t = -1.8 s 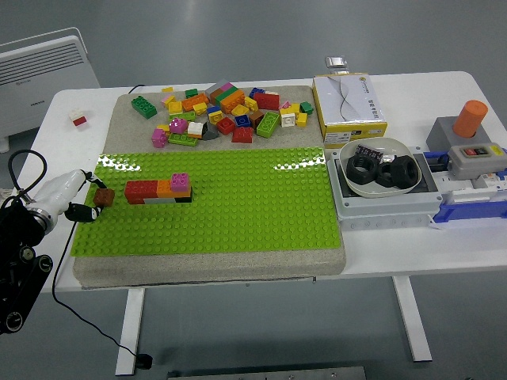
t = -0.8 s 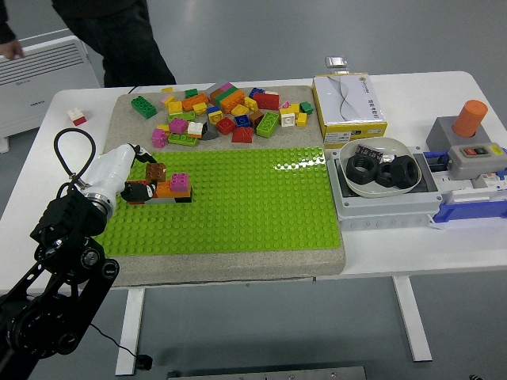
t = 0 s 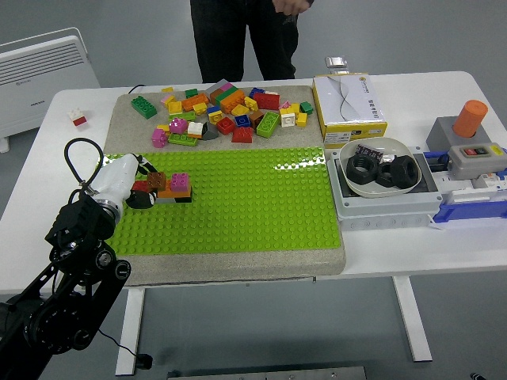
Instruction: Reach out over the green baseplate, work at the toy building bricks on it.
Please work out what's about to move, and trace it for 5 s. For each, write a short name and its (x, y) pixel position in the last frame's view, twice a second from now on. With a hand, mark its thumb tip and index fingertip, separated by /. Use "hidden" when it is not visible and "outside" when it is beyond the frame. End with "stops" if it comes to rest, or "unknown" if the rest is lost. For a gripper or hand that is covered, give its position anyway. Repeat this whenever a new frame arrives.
left robot hand: (155, 190)/(158, 173) (160, 190)/(162, 173) (161, 188)/(162, 173) (162, 190)/(163, 174) (162, 191)/(164, 174) stops
human hand on the left: outside outside (109, 3)/(101, 4) (157, 23)/(150, 25) (192, 35)/(185, 37) (195, 32)/(188, 35) (187, 29)/(180, 30) (172, 36)/(166, 39) (148, 76)/(140, 86) (124, 146)/(113, 159) (71, 170)/(55, 182)
human hand on the right: (277, 10)/(286, 13) outside outside outside outside outside outside (315, 2)/(321, 6) (283, 12)/(289, 14) outside outside

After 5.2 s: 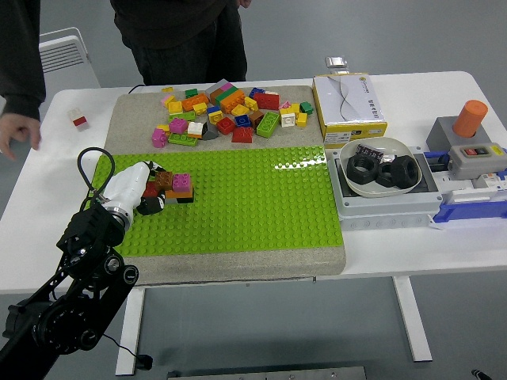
left robot hand: (163, 192)/(166, 173) (164, 192)/(167, 174) (165, 194)/(169, 170) (162, 195)/(164, 164) (189, 187)/(173, 155) (198, 189)/(173, 167) (191, 196)/(165, 179) (193, 198)/(168, 181) (194, 196)/(168, 178) (196, 188)/(168, 168) (199, 211)/(181, 187)
human hand on the left: (36, 148)/(13, 159) (86, 17)/(80, 16) (92, 19)/(89, 22) outside outside outside outside outside outside outside outside
human hand on the right: (238, 6)/(246, 7) (237, 24)/(242, 28) (212, 9)/(218, 13) (66, 48)/(74, 55) outside outside outside outside outside outside outside

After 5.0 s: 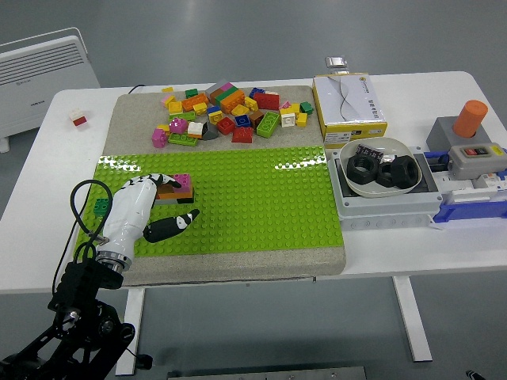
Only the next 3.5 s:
left robot hand: (199, 211)/(181, 187) (197, 218)/(185, 191) (200, 224)/(189, 199) (203, 230)/(193, 203) (195, 217)/(183, 191) (163, 199)/(153, 174) (120, 204)/(119, 184) (111, 204)/(117, 192)

